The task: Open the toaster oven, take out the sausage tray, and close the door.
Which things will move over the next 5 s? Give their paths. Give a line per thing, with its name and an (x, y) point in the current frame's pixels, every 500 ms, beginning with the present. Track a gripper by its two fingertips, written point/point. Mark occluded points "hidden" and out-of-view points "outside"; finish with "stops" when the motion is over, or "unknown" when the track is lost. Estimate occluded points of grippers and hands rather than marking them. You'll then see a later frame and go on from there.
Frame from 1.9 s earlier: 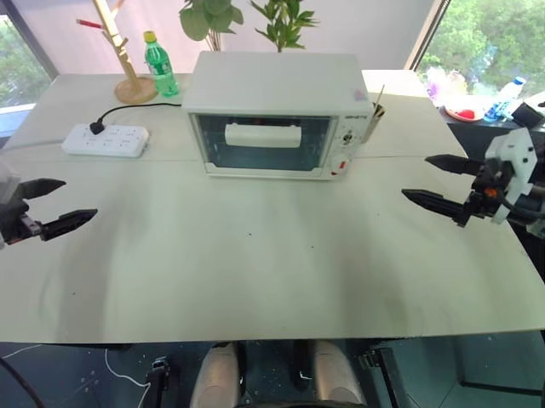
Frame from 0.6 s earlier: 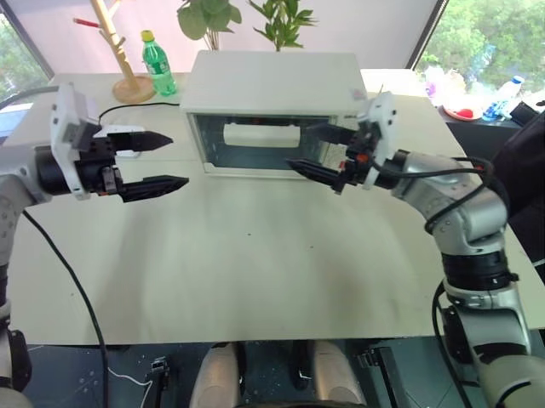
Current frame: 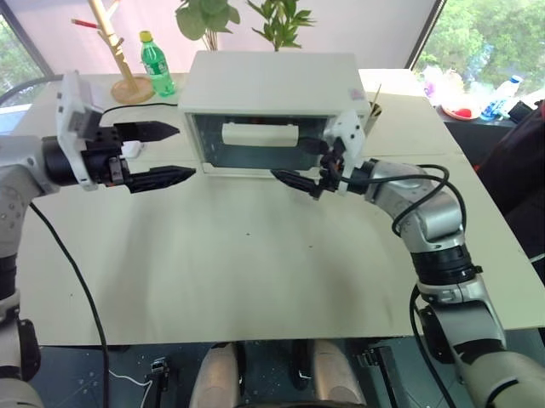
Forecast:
glass oven door with white handle: (262, 145) (262, 145) (258, 165) (259, 170) (260, 174) (264, 195) (262, 202) (260, 205) stops
left gripper: (181, 131)/(197, 171) (183, 122)/(200, 161) (204, 110)/(216, 140) (212, 131)/(220, 150) (220, 151)/(224, 159) (225, 189)/(227, 192) (224, 194)/(230, 211) (216, 175)/(229, 205) (209, 152)/(224, 180) (206, 139)/(223, 167) (206, 138)/(223, 165)
right gripper: (295, 141)/(270, 171) (292, 144)/(261, 171) (285, 173)/(261, 205) (314, 187)/(293, 219) (343, 200)/(326, 233) (377, 184)/(359, 219) (375, 173)/(355, 207) (351, 159)/(333, 191) (301, 145)/(294, 166) (268, 133)/(268, 147) (265, 132)/(265, 140)

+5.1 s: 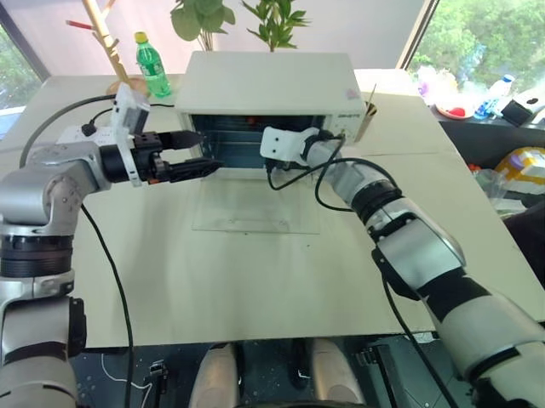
metal baking tray: (260, 117) (260, 117) (253, 127) (258, 149) (269, 173) (260, 197) (258, 200) (253, 201) (226, 209) (176, 216) (127, 223)
red sausage: (253, 114) (253, 114) (251, 124) (255, 149) (265, 170) (254, 190) (254, 194) (257, 199) (248, 207) (212, 203) (176, 199)
left gripper: (206, 137)/(223, 164) (209, 132)/(225, 155) (214, 128)/(224, 150) (217, 129)/(231, 152) (186, 156)/(194, 173) (207, 194)/(208, 197) (233, 205)/(228, 212) (231, 205)/(228, 210) (209, 216)/(208, 220) (165, 229)/(164, 233) (120, 241)/(121, 246)
right gripper: (265, 133)/(265, 139) (264, 133)/(264, 138) (265, 147)/(265, 151) (276, 170)/(278, 174) (295, 188)/(298, 194) (289, 206)/(292, 210) (287, 209)/(291, 213) (296, 211)/(298, 217) (333, 214)/(330, 231) (325, 209)/(318, 230) (317, 203)/(306, 229)

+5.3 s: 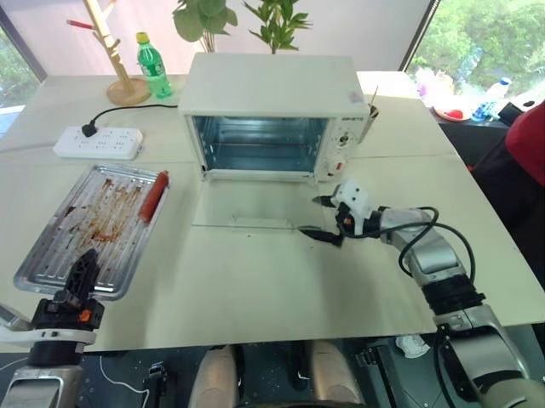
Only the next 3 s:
glass oven door with white handle: (257, 203) (263, 171) (272, 145) (272, 145) (269, 145) (254, 146) (252, 145)
metal baking tray: (97, 228) (140, 236) (207, 235) (246, 235) (269, 235) (258, 238) (256, 241)
red sausage: (154, 196) (195, 214) (256, 229) (290, 247) (309, 257) (297, 257) (295, 258)
left gripper: (94, 249)/(95, 254) (132, 251)/(131, 256) (191, 242)/(189, 247) (227, 237)/(225, 241) (237, 232)/(237, 236) (176, 228)/(188, 242) (144, 200)/(159, 224)
right gripper: (312, 200)/(298, 229) (325, 195)/(314, 227) (341, 208)/(336, 246) (363, 217)/(349, 253) (377, 222)/(358, 256) (373, 214)/(357, 249) (369, 204)/(357, 241)

